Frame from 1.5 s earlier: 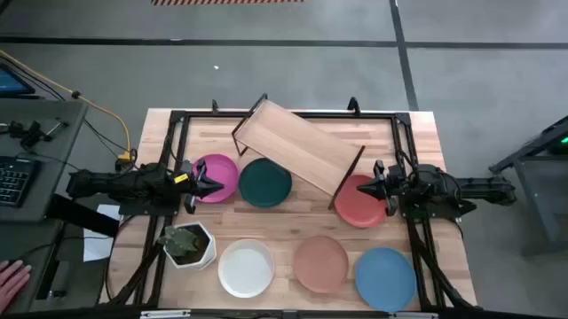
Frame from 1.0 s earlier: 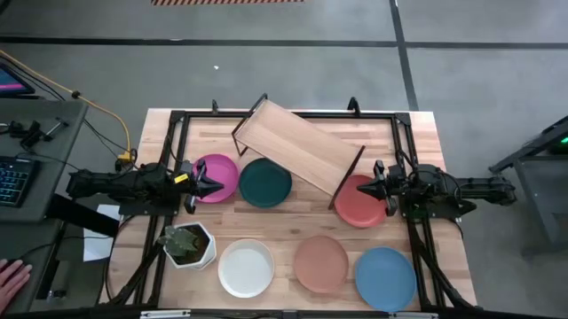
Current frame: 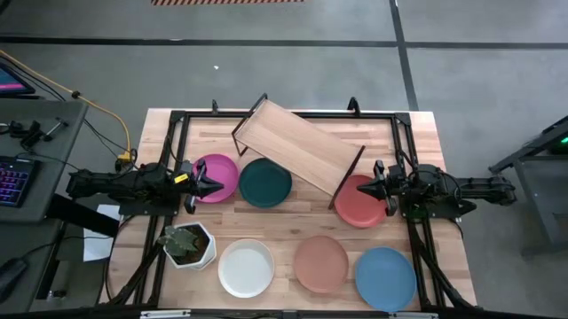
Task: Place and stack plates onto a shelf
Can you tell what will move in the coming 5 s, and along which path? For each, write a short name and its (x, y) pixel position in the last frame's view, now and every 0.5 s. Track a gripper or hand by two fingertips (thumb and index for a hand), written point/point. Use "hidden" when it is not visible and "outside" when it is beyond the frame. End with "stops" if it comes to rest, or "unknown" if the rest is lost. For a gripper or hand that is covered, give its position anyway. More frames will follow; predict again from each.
blue plate: (385, 279) (385, 279) (385, 279) (385, 279) (385, 279) (385, 279) (385, 279) (385, 279) (385, 279) (385, 279) (365, 266)
robot's right gripper: (357, 189)/(357, 189) (357, 189)/(357, 189) (357, 189)/(357, 189) (357, 189)/(357, 189) (357, 189)/(357, 189) (366, 167)/(366, 167) (385, 168)/(385, 168) (377, 235)/(376, 228) (385, 252)/(385, 242) (379, 252)/(379, 242) (380, 256)/(380, 255)

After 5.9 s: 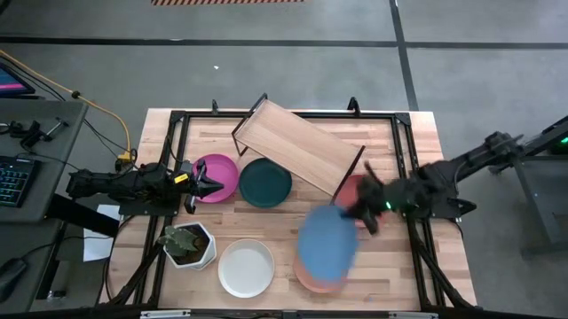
blue plate: (328, 243) (314, 159) (319, 156) (322, 154) (319, 151) (318, 151) (318, 151) (318, 151) (322, 152) stops
robot's right gripper: (339, 211)/(339, 211) (341, 146)/(341, 146) (343, 142)/(343, 142) (344, 142)/(344, 142) (344, 141)/(350, 137) (338, 145)/(344, 141) (340, 161)/(340, 161) (338, 163)/(338, 163) (344, 167)/(344, 167) (348, 152)/(348, 152) (341, 178)/(341, 178)

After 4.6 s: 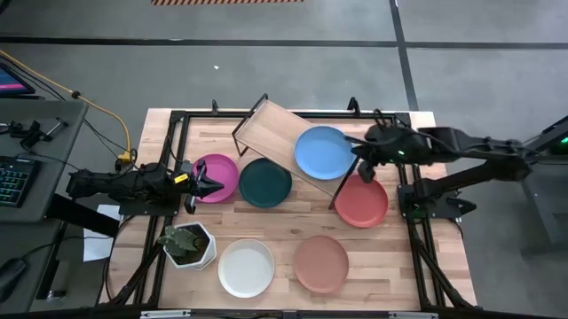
magenta plate: (212, 178) (212, 178) (212, 178) (212, 178) (212, 178) (212, 178) (212, 178) (212, 178) (217, 180) (209, 186) (229, 157)
robot's left gripper: (224, 187)/(224, 187) (222, 185)/(222, 185) (205, 141)/(204, 142) (190, 135)/(197, 137) (201, 154)/(209, 157) (205, 149)/(212, 154) (209, 152)/(215, 158) (208, 156)/(213, 162) (206, 162)/(206, 162) (191, 167)/(191, 167) (204, 145)/(204, 145)
robot's right gripper: (352, 152)/(352, 152) (339, 179)/(339, 179) (339, 177)/(339, 177) stops

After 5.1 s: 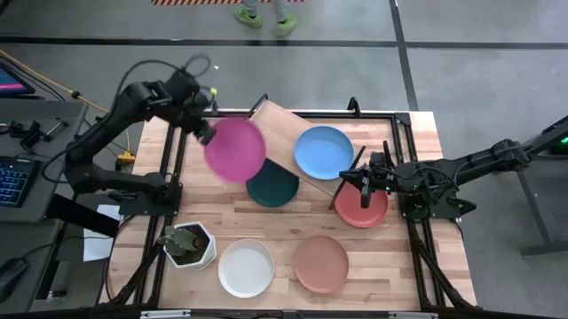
magenta plate: (234, 150) (251, 140) (268, 130) (273, 131) stops
passer-by's left hand: outside outside outside outside (421, 47)/(413, 53) (443, 69)/(433, 74) outside outside outside outside outside
passer-by's right hand: outside outside outside outside (503, 41)/(509, 50) (524, 113)/(530, 123) outside outside outside outside outside
robot's left gripper: (213, 132)/(213, 132) (245, 106)/(245, 106) (251, 113)/(251, 113) (250, 112)/(252, 113) (250, 111)/(255, 115) (265, 121)/(267, 126) (257, 147)/(258, 153) stops
robot's right gripper: (340, 174)/(340, 174) (340, 175)/(340, 175) (340, 175)/(340, 175) (340, 175)/(340, 175) (340, 174)/(340, 174) (339, 170)/(339, 170) (339, 168)/(339, 168) (330, 206)/(329, 199) (345, 246)/(349, 240) (338, 251)/(343, 247) (345, 251)/(346, 250)

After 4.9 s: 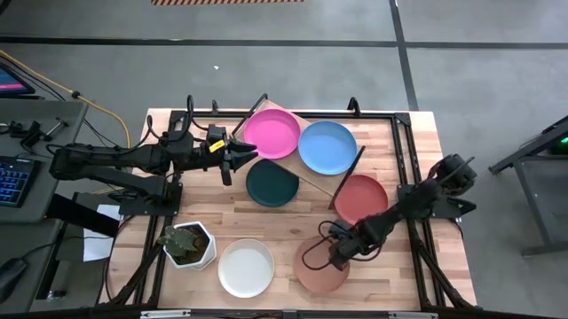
dusty pink plate: (321, 264) (343, 286) (343, 286) (343, 286) (342, 285) (337, 277) (327, 207) (327, 150) stops
robot's right gripper: (343, 250)/(343, 249) (358, 237)/(358, 237) (355, 251)/(358, 248) (352, 262)/(356, 256) (355, 259)/(356, 259) (359, 257)/(359, 257) (336, 187)/(336, 187) (360, 131)/(360, 131) (353, 134)/(353, 134) (350, 135)/(355, 133) (353, 140)/(360, 135)

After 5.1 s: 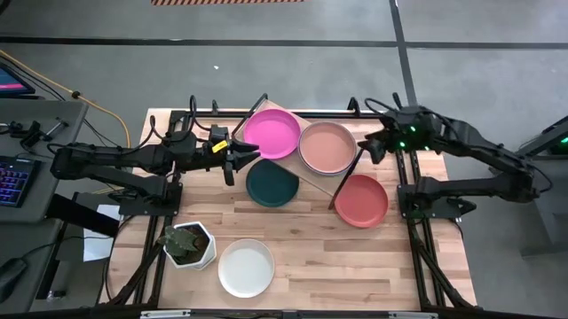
dark green plate: (272, 183) (272, 183) (272, 183) (274, 182) (275, 182) (274, 186) (270, 190) (271, 156) (274, 123) (273, 125) (273, 127)
robot's left gripper: (259, 147)/(260, 153) (252, 152)/(255, 155) (242, 184)/(248, 187) (242, 189)/(248, 190) (248, 186)/(253, 186) (252, 189)/(254, 189) (245, 191)/(245, 191) (250, 140)/(250, 140) (247, 125)/(247, 125) (246, 123)/(248, 123) (247, 126)/(254, 128)

